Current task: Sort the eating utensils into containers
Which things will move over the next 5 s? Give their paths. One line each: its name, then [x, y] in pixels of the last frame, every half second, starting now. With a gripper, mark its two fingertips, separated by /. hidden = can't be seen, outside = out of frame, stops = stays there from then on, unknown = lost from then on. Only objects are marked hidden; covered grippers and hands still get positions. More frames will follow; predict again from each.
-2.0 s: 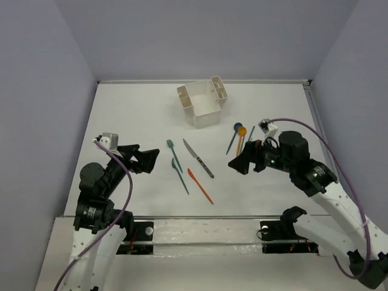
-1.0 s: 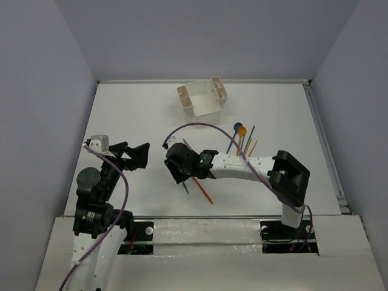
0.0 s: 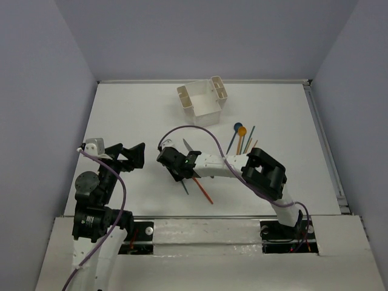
teal plastic fork: [179, 175] [178, 173] [182, 109] [183, 77] [181, 72] [182, 85] stops
right gripper: [178, 180]/[172, 169] [176, 177]/[178, 171] [182, 113]/[185, 110] [183, 82]/[185, 79] [180, 75]/[183, 71] [179, 86]/[183, 81] [176, 105]/[180, 93] [171, 140]/[166, 120] [174, 154]/[165, 133] [172, 155]/[166, 138] [172, 152]/[174, 148]

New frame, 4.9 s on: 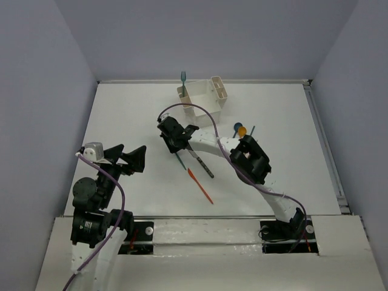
teal plastic fork: [175, 152] [176, 139] [187, 68] [179, 73] [183, 76] [183, 86] stops
steel knife with dark handle: [198, 158] [198, 158] [198, 158] [198, 158] [198, 158] [198, 158] [198, 158] [198, 158] [198, 158] [198, 158] [197, 115]
right gripper: [172, 152]/[174, 148] [174, 139]/[176, 135] [187, 66]/[189, 64] [177, 71]/[179, 69] [182, 75]/[184, 72] [178, 86]/[184, 80] [196, 94]/[207, 82] [207, 142]/[205, 122] [201, 164]/[192, 144] [198, 163]/[198, 156] [197, 120]/[200, 118]

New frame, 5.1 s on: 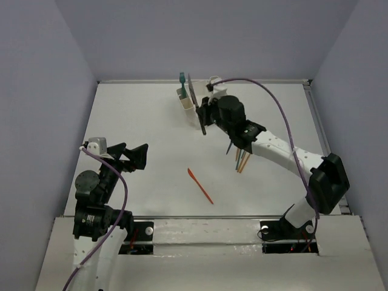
steel knife with dark handle: [196, 104] [216, 62] [220, 57] [216, 64] [216, 71] stops
orange plastic knife: [199, 185] [199, 185] [199, 185] [199, 185] [199, 185] [199, 185] [199, 185] [200, 185] [199, 185] [201, 182] [211, 119]
right gripper: [197, 110]/[200, 108] [215, 70]/[217, 68] [218, 64]/[220, 62] [215, 70]/[219, 68] [214, 81]/[222, 74] [213, 90]/[227, 78] [203, 183]/[195, 161] [202, 193]/[190, 175] [198, 188]/[201, 184] [201, 186]/[203, 182] [211, 121]/[214, 118]

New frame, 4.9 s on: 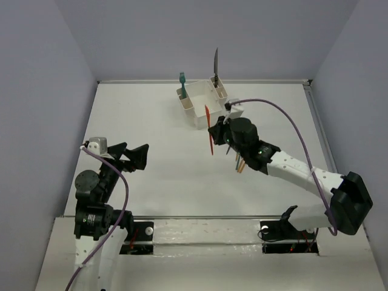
orange plastic knife: [209, 129] [219, 80] [221, 62] [219, 73] [219, 79] stops
right gripper: [209, 131]/[212, 128] [219, 82]/[221, 79] [220, 63]/[223, 61] [217, 74]/[222, 69] [222, 79]/[230, 71] [236, 102]/[246, 86] [255, 144]/[260, 130] [250, 152]/[254, 138] [250, 150]/[253, 139] [248, 147]/[252, 130] [242, 145]/[245, 126]

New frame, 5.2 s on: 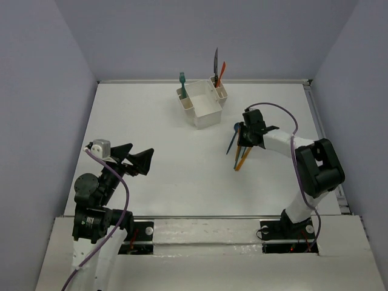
orange plastic spoon: [240, 140] [239, 140] [239, 139] [222, 111] [196, 86] [184, 84] [184, 98] stops
blue plastic spoon: [234, 135] [234, 135] [224, 135] [224, 135] [224, 135] [224, 135] [224, 135] [224, 135] [224, 134] [225, 131] [224, 130]
teal chopstick: [239, 152] [239, 152] [255, 153] [256, 152] [256, 152] [256, 152] hidden [256, 152] stops
orange chopstick: [247, 155] [247, 155] [255, 158] stops
orange chopstick: [245, 155] [245, 155] [253, 158] stops
right gripper: [238, 145]/[241, 126] [236, 143]/[238, 126] [237, 139]/[241, 139] [221, 114]/[224, 112] [194, 89]/[197, 87] [183, 87]/[187, 82] [186, 101]/[193, 90] [203, 110]/[213, 97] [218, 139]/[218, 118] [220, 137]/[222, 119] [220, 134]/[222, 123]

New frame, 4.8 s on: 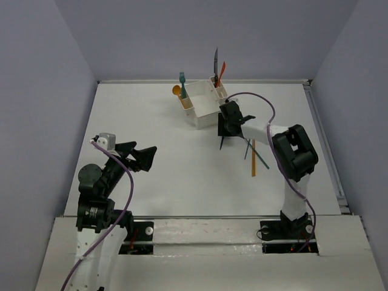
blue plastic spoon: [224, 130] [224, 130] [217, 110] [207, 95] [193, 89] [180, 82] [183, 97] stops
left gripper: [136, 142]/[156, 147] [136, 142]/[156, 147] [136, 142]/[156, 147] [136, 143]/[157, 148] [138, 143]/[158, 148] [139, 143]/[159, 149] [138, 143]/[158, 149] [136, 143]/[156, 149] [136, 143]/[156, 149] [140, 147]/[159, 157] [141, 149]/[160, 160]
right gripper: [219, 135]/[220, 117] [221, 132]/[226, 131] [215, 111]/[218, 110] [206, 98]/[209, 95] [193, 93]/[196, 90] [180, 89]/[183, 86] [184, 104]/[189, 92] [217, 106]/[227, 95] [257, 147]/[263, 126] [257, 153]/[260, 132] [256, 156]/[257, 134]

